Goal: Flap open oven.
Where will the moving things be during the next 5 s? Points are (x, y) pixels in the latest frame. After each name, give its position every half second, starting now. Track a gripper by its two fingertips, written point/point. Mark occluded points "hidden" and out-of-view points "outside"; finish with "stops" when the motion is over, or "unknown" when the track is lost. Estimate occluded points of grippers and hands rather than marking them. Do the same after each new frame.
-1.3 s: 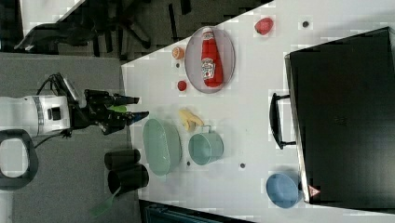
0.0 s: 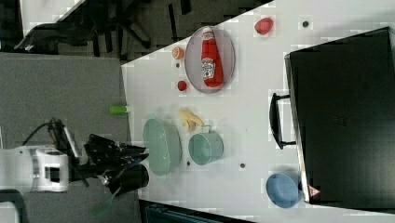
oven door with black handle: (289, 120) (289, 120) (289, 120) (289, 120) (289, 120) (289, 120) (287, 120) (283, 119) (280, 119) stops
black robot gripper: (146, 149)/(149, 155) (173, 154)/(177, 160) (207, 149)/(209, 154) (246, 137)/(245, 141) (280, 127)/(276, 129) (290, 126)/(285, 128) (291, 125)/(286, 127) (280, 124)/(275, 125) (272, 124)/(269, 124) (269, 123)/(266, 124) (256, 121)/(253, 123)

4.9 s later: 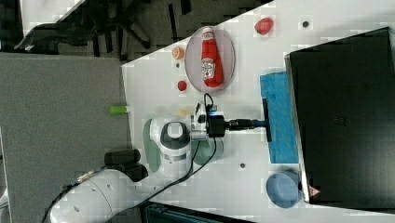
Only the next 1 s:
black robot gripper: (267, 123)/(264, 124) (219, 116)/(219, 118) (172, 109)/(174, 113)

